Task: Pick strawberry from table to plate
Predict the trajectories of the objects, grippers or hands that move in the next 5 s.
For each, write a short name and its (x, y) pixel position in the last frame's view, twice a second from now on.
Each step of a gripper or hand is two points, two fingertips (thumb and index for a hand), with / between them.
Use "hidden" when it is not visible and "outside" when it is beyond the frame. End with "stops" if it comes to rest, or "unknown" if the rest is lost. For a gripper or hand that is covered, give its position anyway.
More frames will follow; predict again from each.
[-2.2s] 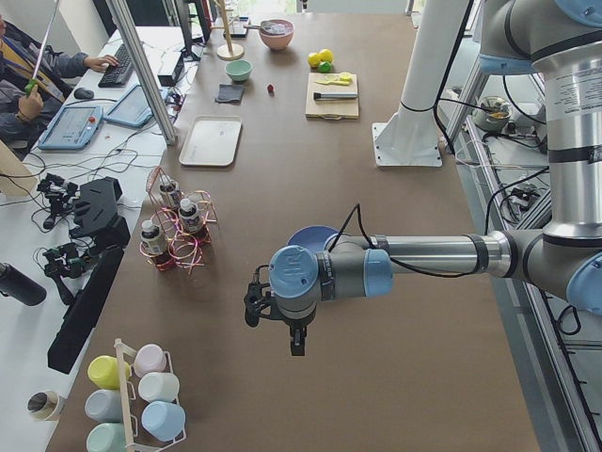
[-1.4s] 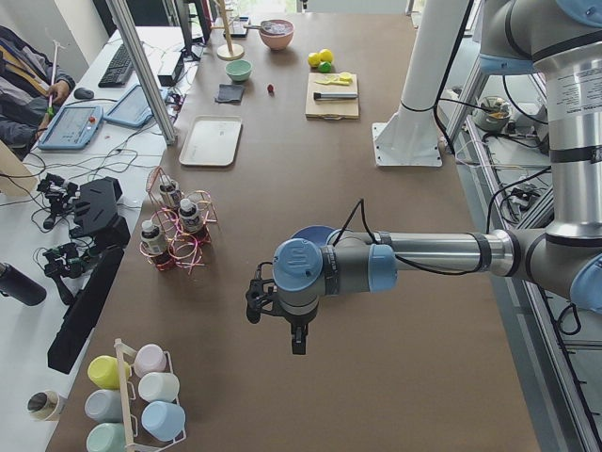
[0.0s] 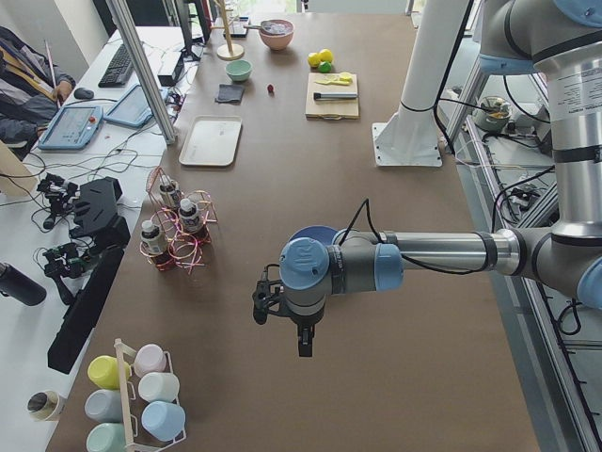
blue plate: (319, 255) (319, 255) (319, 255) (319, 255) (319, 255) (319, 255) (319, 255) (319, 254) (319, 253) (317, 246) (299, 188)
robot's left gripper: (306, 348)/(308, 312) (306, 348)/(308, 312) (304, 342)/(306, 306) (299, 326)/(303, 291) (297, 311)/(300, 279) (297, 299)/(300, 273) (293, 294)/(297, 271) (300, 291)/(304, 272) (304, 291)/(307, 279) (307, 280)/(308, 278) (288, 223)/(288, 222)

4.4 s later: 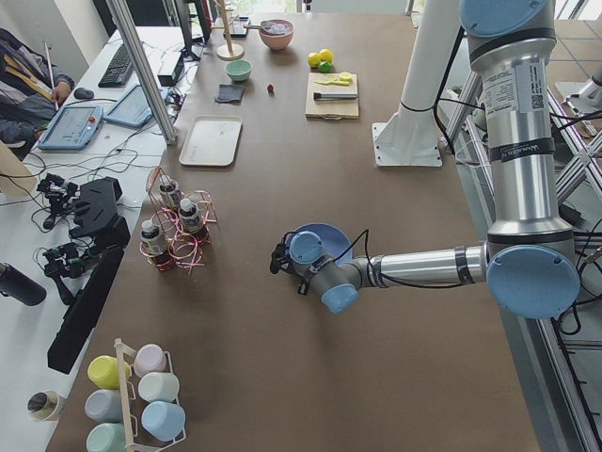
blue plate: (319, 252) (301, 195) (293, 158) (293, 136) stops
robot's left gripper: (307, 282)/(308, 280) (290, 231)/(290, 230) (287, 175)/(287, 174) (293, 155)/(293, 154) (296, 155)/(295, 154) (296, 159)/(295, 153) (299, 162)/(296, 144) (295, 168)/(293, 148) (289, 181)/(290, 162) stops
robot's right gripper: (307, 14)/(304, 7) (307, 14)/(304, 7) (307, 14)/(304, 7) (307, 15)/(304, 8) (307, 15)/(304, 9) (307, 17)/(303, 11) (296, 28)/(293, 22) (284, 54)/(282, 46) (273, 81)/(273, 72) (272, 90)/(272, 81) (271, 93)/(270, 85)

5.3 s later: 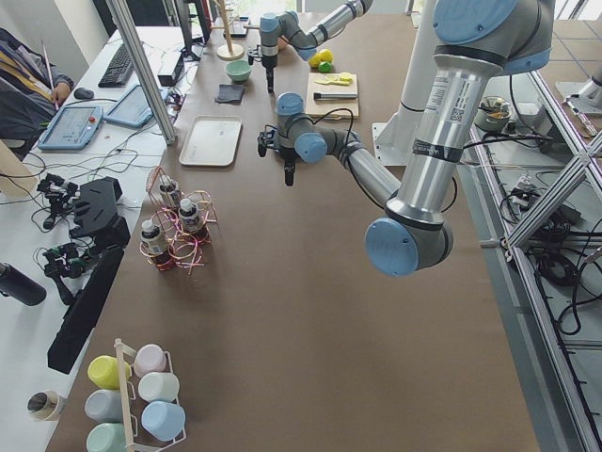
robot's left gripper: (289, 186)/(291, 167) (289, 187)/(290, 168) (285, 190)/(287, 171) (272, 211)/(278, 191) (259, 232)/(268, 211) (258, 235)/(267, 214) (258, 236)/(267, 215) (258, 236)/(267, 215) (259, 234)/(267, 212) (254, 232)/(263, 210) (241, 249)/(255, 225)
robot's right gripper: (270, 94)/(269, 86) (269, 95)/(268, 89) (265, 93)/(265, 89) (271, 100)/(272, 98) (293, 120)/(294, 116) (298, 135)/(299, 132) (295, 140)/(296, 136) (293, 140)/(294, 136) (290, 140)/(292, 132) (273, 112)/(275, 103) (270, 68)/(270, 60)

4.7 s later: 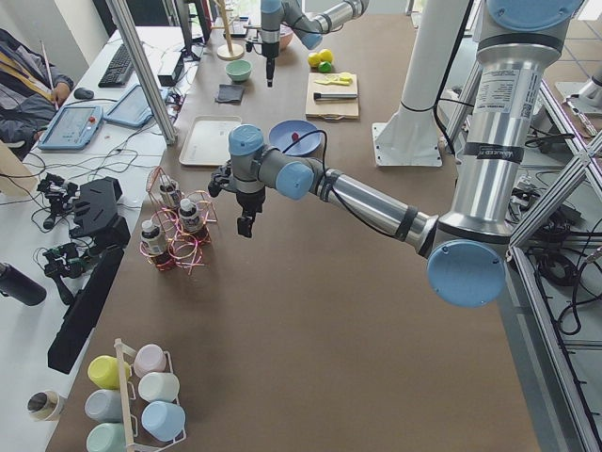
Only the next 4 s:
human hand on the right: (53, 91)/(55, 102) (53, 91)/(55, 102) (53, 91)/(55, 102) (53, 91)/(55, 102) (53, 91)/(55, 102) (53, 91)/(55, 102) (57, 89)/(59, 98) (80, 75)/(87, 75) (103, 61)/(114, 53)
robot's left gripper: (249, 236)/(259, 213) (242, 263)/(257, 238) (248, 291)/(264, 263) (251, 297)/(265, 268) (261, 318)/(271, 284) (273, 331)/(281, 296) (284, 336)/(290, 300) (292, 339)/(297, 302) (294, 342)/(299, 306)
robot's right gripper: (269, 91)/(271, 83) (272, 48)/(269, 40) (283, 12)/(279, 4) (291, 1)/outside stops

